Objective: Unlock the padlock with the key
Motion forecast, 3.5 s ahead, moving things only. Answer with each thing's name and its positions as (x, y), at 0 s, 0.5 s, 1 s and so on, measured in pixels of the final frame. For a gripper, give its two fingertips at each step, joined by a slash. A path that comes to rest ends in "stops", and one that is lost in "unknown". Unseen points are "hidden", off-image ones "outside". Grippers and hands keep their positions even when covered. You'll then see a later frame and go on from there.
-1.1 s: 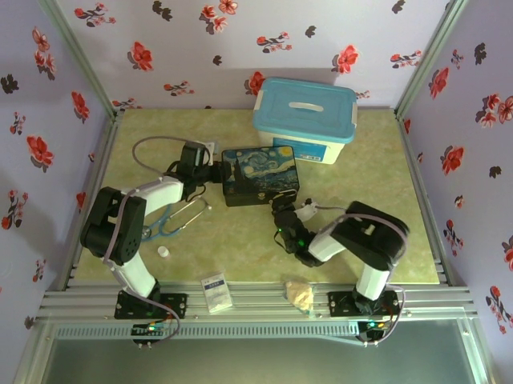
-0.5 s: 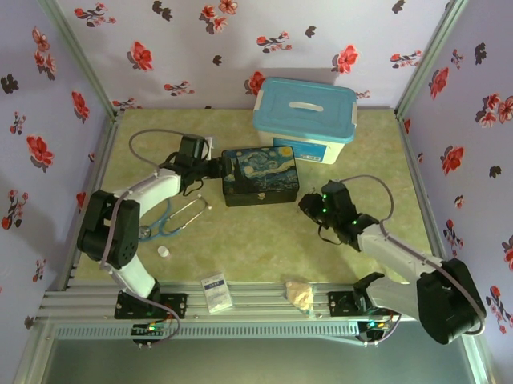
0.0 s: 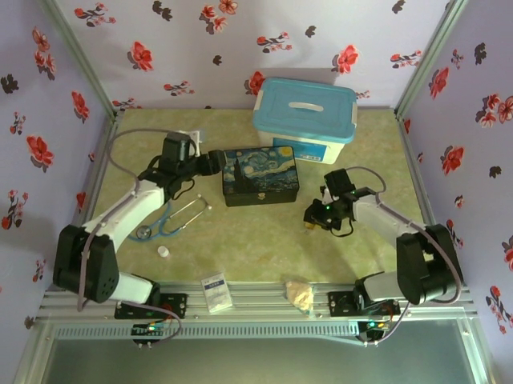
brass padlock with key: (311, 219) (318, 221) (326, 224) stops
robot's left gripper: (206, 159)/(223, 156) (211, 164)/(228, 162) (212, 171)/(230, 170) (197, 174)/(217, 171) (143, 187)/(170, 177) (132, 189)/(161, 184) (139, 183)/(166, 179) (138, 181)/(166, 178)
robot's right gripper: (307, 220)/(313, 223) (316, 227)/(322, 229) (323, 227)/(332, 227) (322, 227)/(334, 227) (329, 184)/(358, 190) (350, 189)/(377, 195) (352, 174)/(379, 182) (352, 175)/(379, 183)

